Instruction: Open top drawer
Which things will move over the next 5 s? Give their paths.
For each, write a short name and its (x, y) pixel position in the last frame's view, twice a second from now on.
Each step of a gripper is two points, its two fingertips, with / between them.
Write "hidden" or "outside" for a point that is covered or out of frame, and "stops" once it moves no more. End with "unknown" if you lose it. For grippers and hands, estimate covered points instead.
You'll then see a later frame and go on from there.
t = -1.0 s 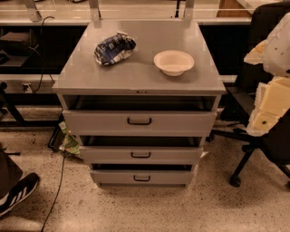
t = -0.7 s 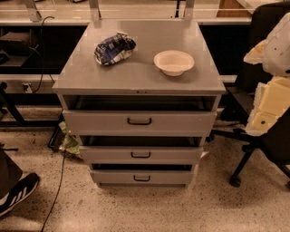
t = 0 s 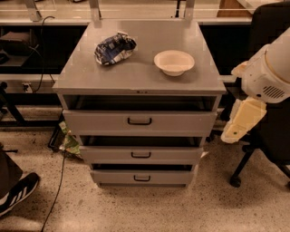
robot gripper with yellow fingers: (226, 140)/(232, 72) (228, 139)/(234, 71) (217, 147)/(224, 85) (202, 155)/(210, 99) (193, 154)/(202, 102) (183, 153)/(194, 106) (175, 150)/(187, 106) (168, 146)/(181, 105) (163, 141)/(177, 104) (159, 138)/(173, 104) (156, 136)/(170, 106)

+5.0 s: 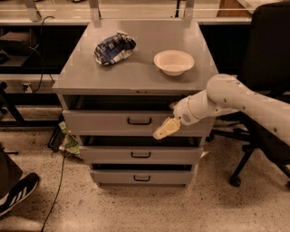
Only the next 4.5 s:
grey top drawer: (140, 116) (139, 118) (138, 121) (138, 122) (138, 121) (138, 123) (139, 125) (139, 131) (138, 137) (138, 138)
robot gripper with yellow fingers: (156, 136)/(170, 106) (157, 133)/(166, 112) (158, 130)/(162, 117) (159, 128)/(160, 120) (159, 127)/(159, 120) (160, 142)/(171, 117) (164, 153)/(181, 121) (168, 159)/(185, 129) (169, 164)/(188, 135) (168, 169)/(188, 140)

